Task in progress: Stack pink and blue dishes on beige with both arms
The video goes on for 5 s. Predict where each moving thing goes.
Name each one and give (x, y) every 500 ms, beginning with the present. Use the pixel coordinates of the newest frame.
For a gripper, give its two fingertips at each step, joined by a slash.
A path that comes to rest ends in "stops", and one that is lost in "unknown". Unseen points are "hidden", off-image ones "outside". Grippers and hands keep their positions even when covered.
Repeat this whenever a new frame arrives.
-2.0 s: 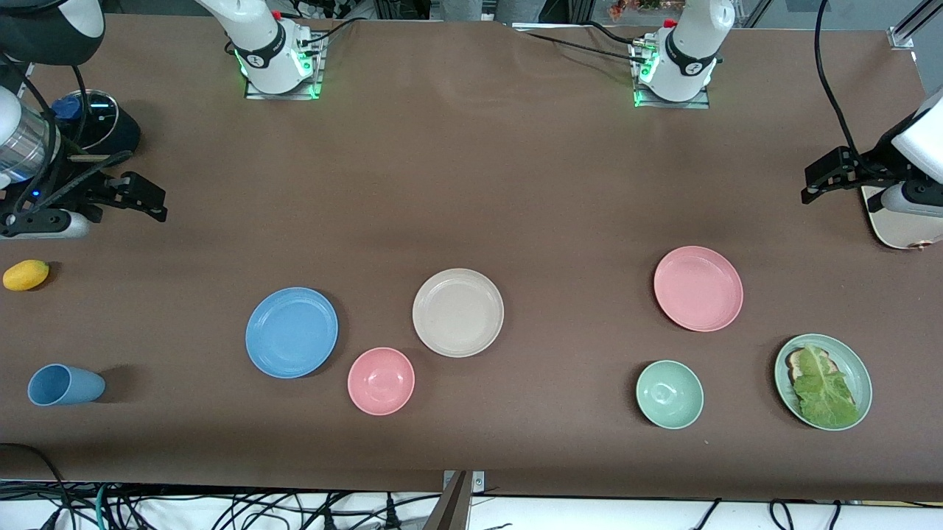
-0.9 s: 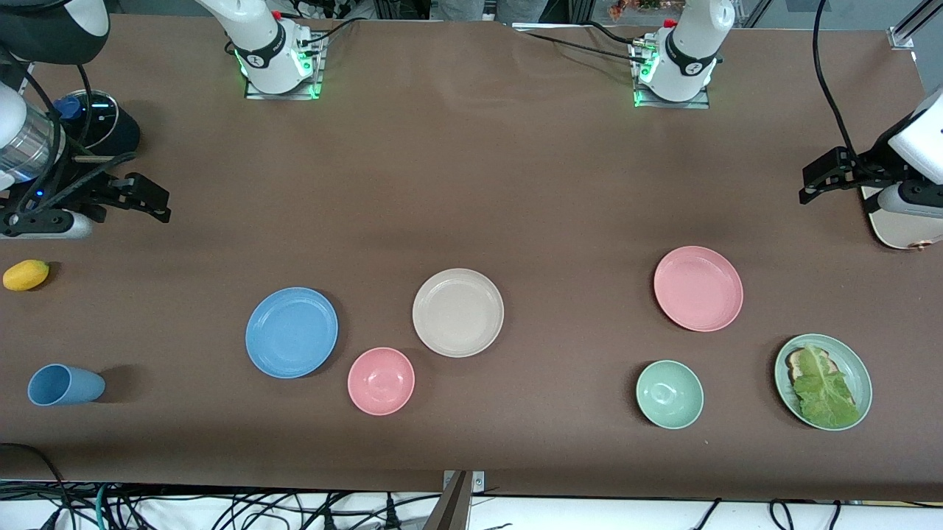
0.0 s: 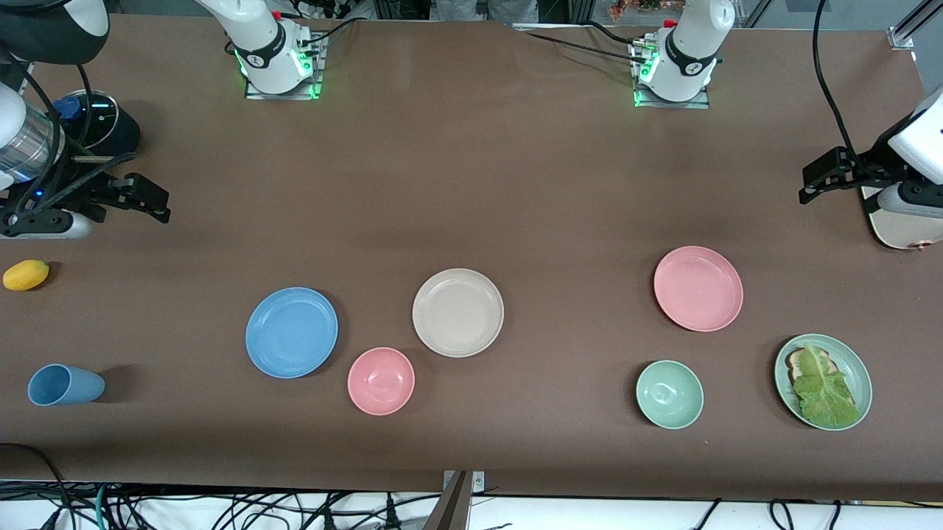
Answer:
pink plate: (698, 289) (698, 289) (698, 289) (698, 289) (698, 289) (698, 289) (698, 289) (698, 289) (698, 289) (691, 283) (646, 279)
robot's left gripper: (803, 198)/(864, 206) (803, 198)/(864, 206) (802, 198)/(863, 207) (797, 199)/(857, 208) (795, 200)/(855, 208) (757, 243)/(805, 249) (738, 280)/(780, 284) (725, 284)/(763, 288) (722, 284)/(746, 286) (734, 281)/(738, 282) (700, 270)/(702, 270)
robot's right gripper: (106, 218)/(165, 218) (106, 218)/(165, 218) (106, 218)/(165, 218) (106, 218)/(165, 218) (106, 218)/(165, 218) (106, 218)/(164, 218) (101, 221)/(160, 222) (87, 234)/(147, 236) (103, 236)/(161, 236) (138, 249)/(191, 246) (183, 294)/(228, 291)

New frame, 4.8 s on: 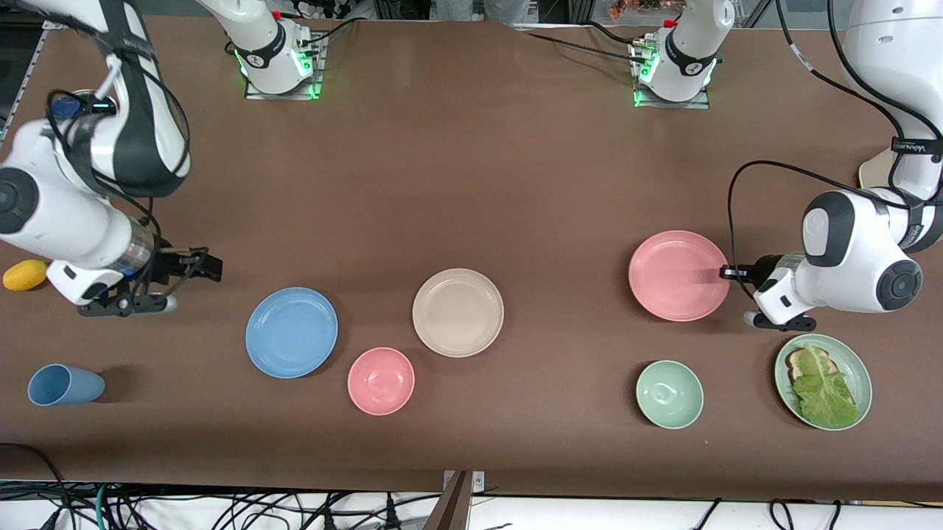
pink plate: (679, 275) (587, 287) (504, 305) (464, 315) (457, 314) (457, 314) (457, 314) (457, 314) (457, 314) hidden hidden
blue plate: (292, 333) (292, 333) (292, 333) (291, 330) (291, 326) (298, 323) (369, 319) (435, 316) (452, 320) (455, 318) (457, 314)
robot's left gripper: (722, 272)/(724, 272) (637, 266)/(640, 266) (538, 291)/(540, 290) (500, 299)/(504, 297) (529, 317)/(555, 307) (614, 319)/(651, 304) (695, 311)/(734, 303) (744, 293)/(790, 291) (779, 244)/(834, 243) (790, 201)/(847, 200) (796, 204)/(849, 201)
robot's right gripper: (168, 279)/(216, 275) (208, 311)/(250, 308) (225, 323)/(260, 322) (244, 325)/(252, 325) (243, 328)/(245, 327) (244, 327)/(246, 327) (323, 314)/(325, 314) (389, 307)/(391, 307) (407, 311)/(409, 312) (400, 312)/(417, 314) (365, 319)/(403, 325)

